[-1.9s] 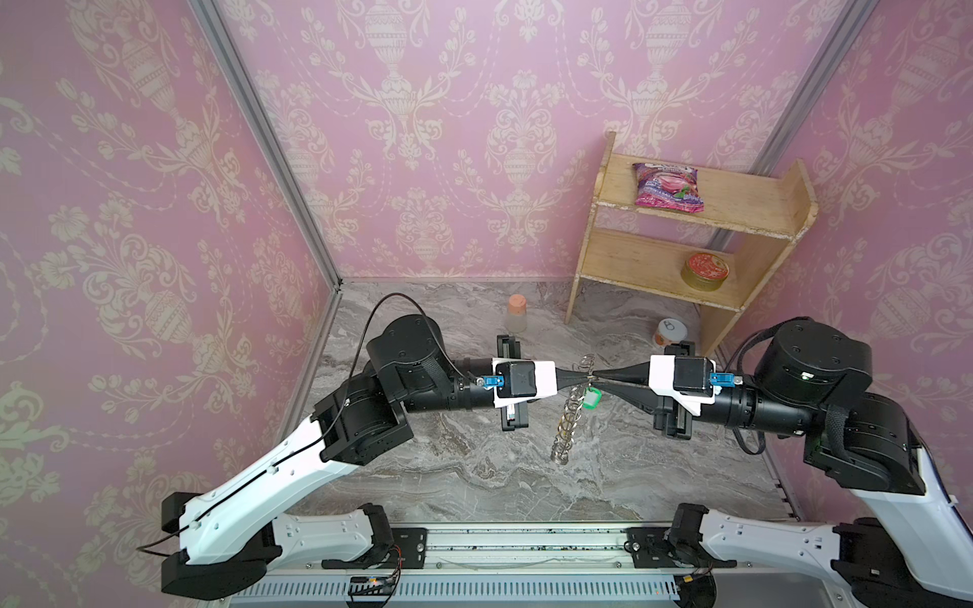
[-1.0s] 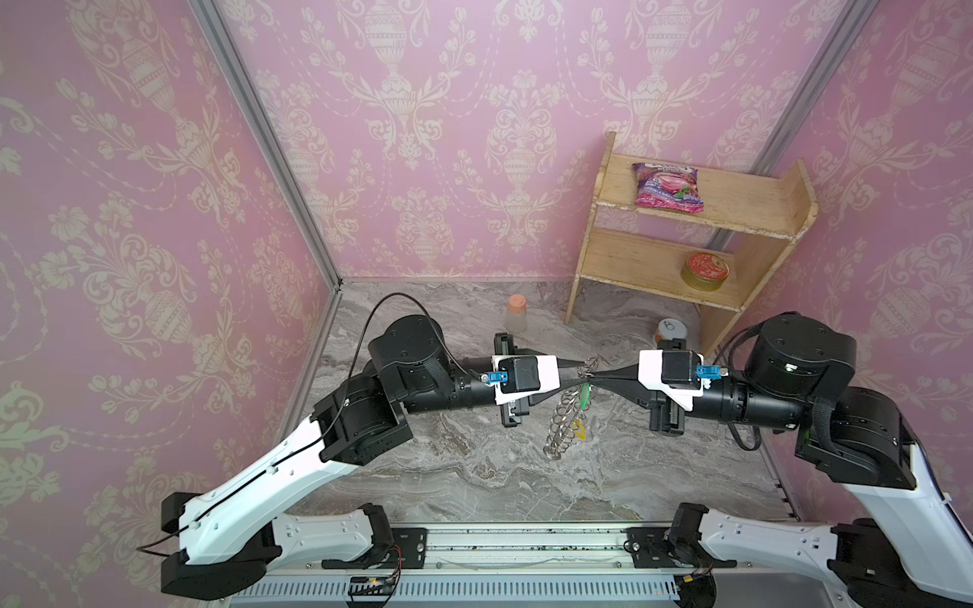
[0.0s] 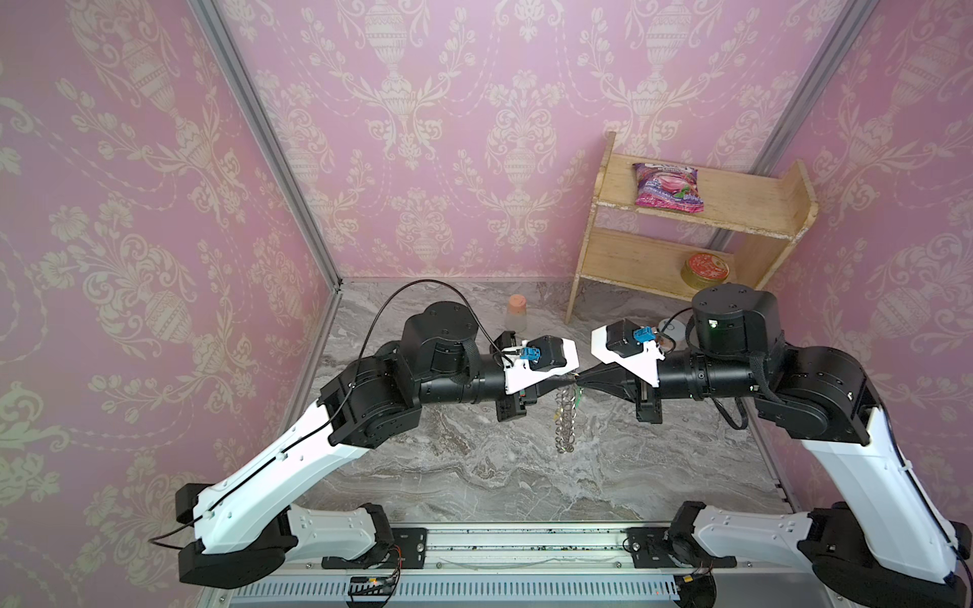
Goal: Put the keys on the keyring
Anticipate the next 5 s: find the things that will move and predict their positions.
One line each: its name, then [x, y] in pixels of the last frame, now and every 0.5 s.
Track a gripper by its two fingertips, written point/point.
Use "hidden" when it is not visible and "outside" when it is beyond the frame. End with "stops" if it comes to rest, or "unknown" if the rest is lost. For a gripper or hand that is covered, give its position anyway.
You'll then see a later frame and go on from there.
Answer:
metal ring plate with keyrings: [566, 404] [567, 410] [567, 405] [566, 390] [567, 381] [570, 383] [571, 392] [570, 392] [570, 394] [570, 384] [570, 386]
key with green tag: [578, 397] [579, 398] [584, 400] [584, 382] [584, 371] [583, 365] [583, 368] [584, 374] [582, 364] stops
key with yellow tag: [564, 415] [564, 423] [554, 417] [550, 395] [542, 386] [538, 391] [549, 410] [554, 411] [552, 414] [548, 388] [550, 400]
robot's left gripper: [570, 367]/[573, 380] [577, 375]/[577, 378] [580, 375]/[580, 375] [571, 355]/[571, 355] stops
robot's right gripper: [577, 380]/[577, 380] [578, 380]/[578, 380] [579, 386]/[580, 372] [602, 376]/[605, 358] [581, 359]/[584, 348] [586, 355]/[586, 351] [586, 359]/[586, 359] [587, 367]/[589, 351] [580, 367]/[582, 352] [586, 360]/[586, 358] [587, 356]/[587, 356]

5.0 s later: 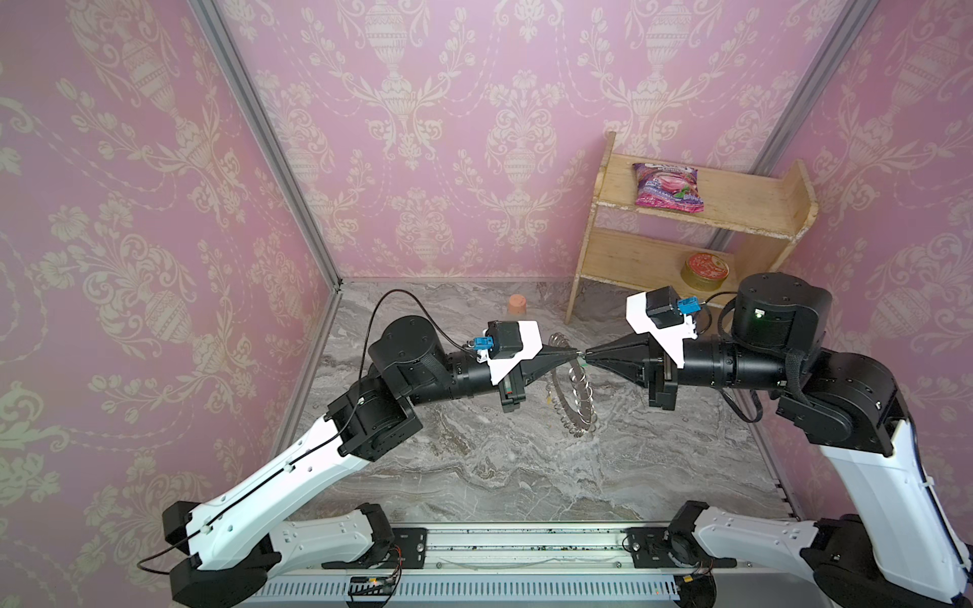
key with green tag: [582, 362] [569, 359] [578, 363] [577, 361] [574, 362] [573, 364] [576, 365] [578, 359] [579, 364] [580, 379] [575, 383]
robot's left gripper: [576, 352]/[576, 353] [577, 342]/[577, 342] [578, 337]/[578, 338] [577, 339]/[577, 339] [578, 340]/[578, 340] [578, 341]/[578, 341] [578, 340]/[578, 340] [577, 339]/[577, 339] [570, 334]/[575, 347] [560, 338]/[566, 356] [569, 353]/[573, 367]
robot's right gripper: [587, 356]/[587, 356] [579, 351]/[579, 351] [589, 364]/[593, 343] [597, 355]/[600, 335] [585, 346]/[586, 339] [582, 350]/[582, 340] [580, 346]/[581, 342] [580, 344]/[580, 344] [580, 348]/[581, 348] [580, 363]/[580, 363] [577, 368]/[577, 368]

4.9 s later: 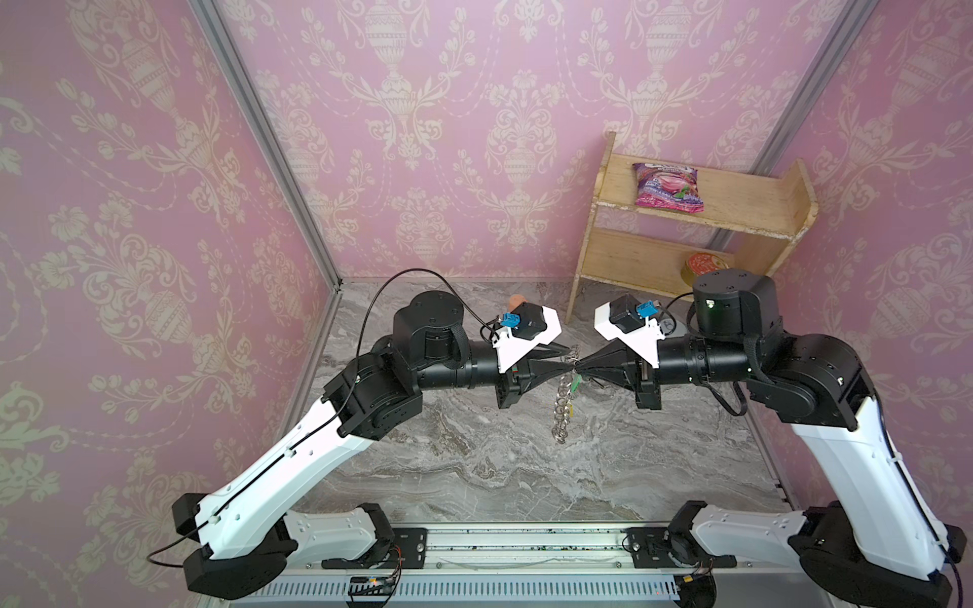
metal ring plate with keyrings: [567, 394] [563, 393] [566, 394] [566, 390] [566, 386] [566, 385] [564, 386] [564, 385] [563, 381] [558, 377] [560, 370]
key with green tag: [575, 383] [577, 383] [578, 385] [579, 380] [581, 375] [578, 369] [574, 365] [571, 365] [566, 362] [558, 357] [565, 363]
key with yellow tag: [559, 406] [552, 403] [558, 407] [554, 405] [549, 403] [547, 402] [545, 403] [537, 400] [530, 399] [528, 403] [527, 390]
robot's left gripper: [568, 352]/[572, 366] [574, 359]/[576, 368] [576, 366]/[577, 366] [577, 366]/[578, 366] [574, 354]/[574, 355] [576, 351]/[576, 351] [575, 351]/[575, 351] [573, 351]/[573, 351] [573, 344]/[573, 345] [571, 334]/[571, 334] [571, 335]/[571, 335]
robot's right gripper: [577, 367]/[577, 367] [576, 369]/[576, 369] [576, 371]/[576, 371] [576, 376]/[577, 365] [590, 373]/[592, 355] [584, 365]/[584, 352] [578, 359]/[579, 354] [580, 357]/[580, 356] [574, 355]/[574, 354] [570, 360]/[570, 349] [595, 365]/[597, 344]

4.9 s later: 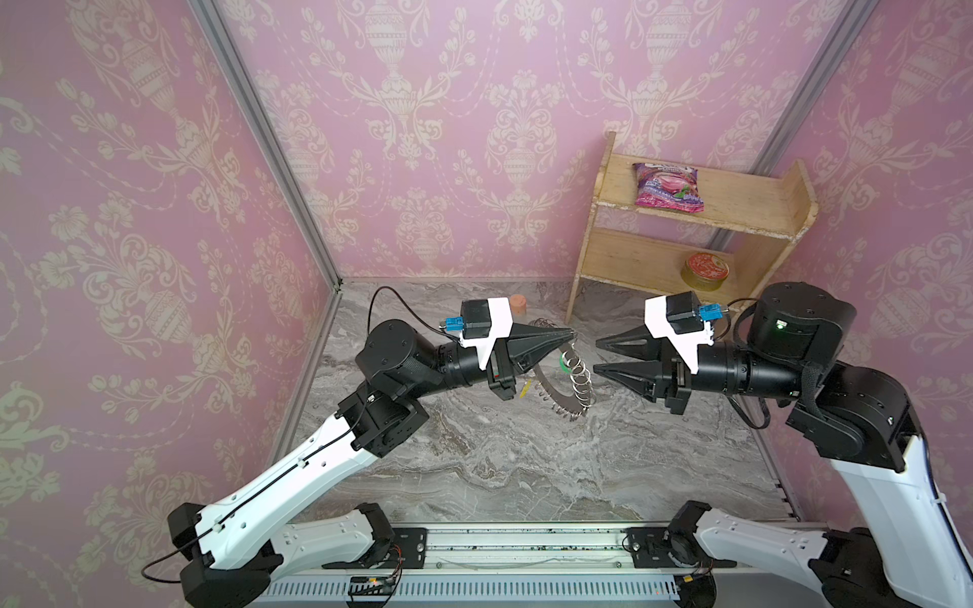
metal ring plate with keyrings: [558, 369] [571, 373] [568, 375] [564, 375] [564, 377] [562, 376] [562, 377] [562, 378] [561, 376] [564, 380] [559, 390]
key with yellow tag: [526, 389] [537, 397] [531, 400] [530, 398] [535, 397] [534, 393] [526, 401] [517, 413] [521, 411] [531, 412] [530, 412]
robot's left gripper: [571, 333]/[571, 334] [574, 339]/[574, 340] [574, 340]/[575, 340] [574, 339]/[575, 339] [574, 339]/[574, 339] [574, 338]/[574, 338] [574, 338]/[574, 338] [574, 337]/[574, 337] [573, 337]/[574, 341] [564, 331]/[569, 351] [555, 350]/[560, 371]
robot's right gripper: [594, 366]/[596, 345] [588, 347]/[589, 337] [577, 347]/[577, 338] [575, 345]/[575, 340] [571, 346]/[572, 339] [569, 348]/[569, 339] [572, 346]/[572, 344] [572, 344]/[572, 343] [573, 345]/[573, 344] [576, 350]/[576, 350] [566, 368]/[566, 367]

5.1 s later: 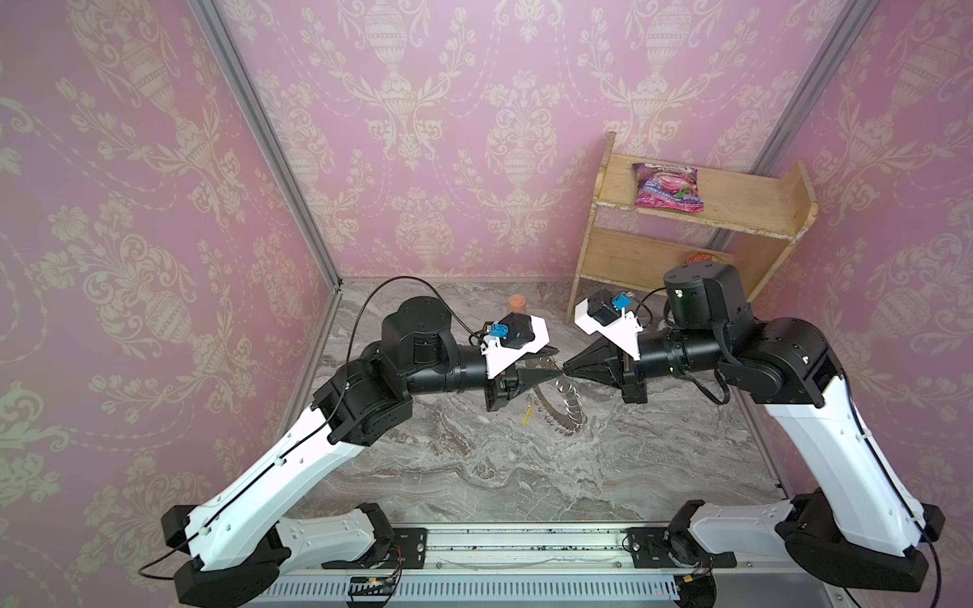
metal ring plate with keyrings: [558, 392] [557, 394] [557, 395] [558, 395] [556, 390] [554, 379] stops
key with green tag: [561, 378] [558, 380] [557, 380] [558, 379] [560, 387] [564, 375] [566, 370] [558, 372] [561, 361] stops
key with yellow tag: [529, 412] [531, 405] [533, 405] [534, 411] [536, 405] [562, 403] [555, 403] [545, 390] [554, 403] [538, 401] [530, 383]
robot's left gripper: [556, 353]/[561, 372] [558, 360]/[561, 370] [564, 364]/[564, 367] [565, 367]/[565, 367] [565, 355]/[565, 355] [567, 346]/[567, 346] [568, 343]/[568, 344] stops
robot's right gripper: [565, 369]/[566, 368] [565, 373]/[565, 373] [565, 374]/[565, 373] [565, 374]/[565, 373] [573, 377]/[574, 364] [576, 365]/[577, 348] [569, 353]/[569, 351] [561, 354]/[561, 354] stops

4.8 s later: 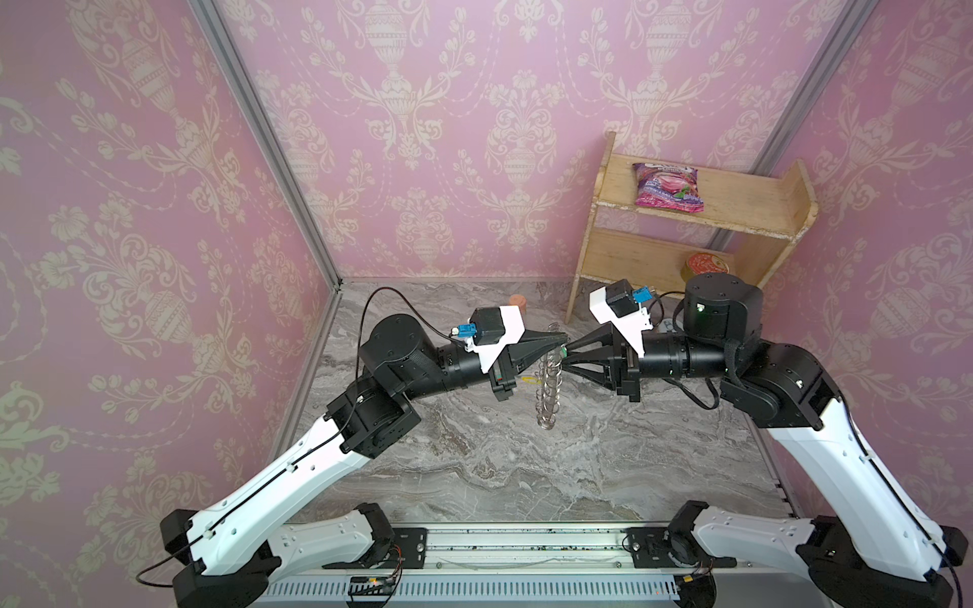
key with green tag: [562, 356] [562, 355] [559, 353] [564, 345] [570, 347] [571, 346] [573, 345] [578, 343] [580, 342] [580, 341] [563, 353]
key with yellow tag: [528, 380] [534, 389] [553, 388] [535, 401] [532, 388] [550, 392] [554, 394] [534, 394] [534, 409] [543, 410] [524, 410]
robot's left gripper: [565, 338]/[565, 338] [563, 337]/[564, 338] [562, 337]/[562, 337] [561, 336]/[562, 336] [560, 335]/[560, 336] [560, 337]/[560, 337] [562, 338]/[562, 338] [562, 341]/[562, 341] [553, 326]/[564, 358] [535, 313]/[558, 362] [501, 313]/[537, 362]
robot's right gripper: [558, 363]/[559, 354] [557, 360]/[557, 357] [554, 365]/[556, 345] [551, 352]/[551, 351] [559, 355]/[559, 354] [564, 354]/[564, 352] [561, 351]/[562, 350] [571, 349]/[571, 347] [572, 347]/[572, 346] [574, 346]/[574, 345] [566, 352]/[567, 351]

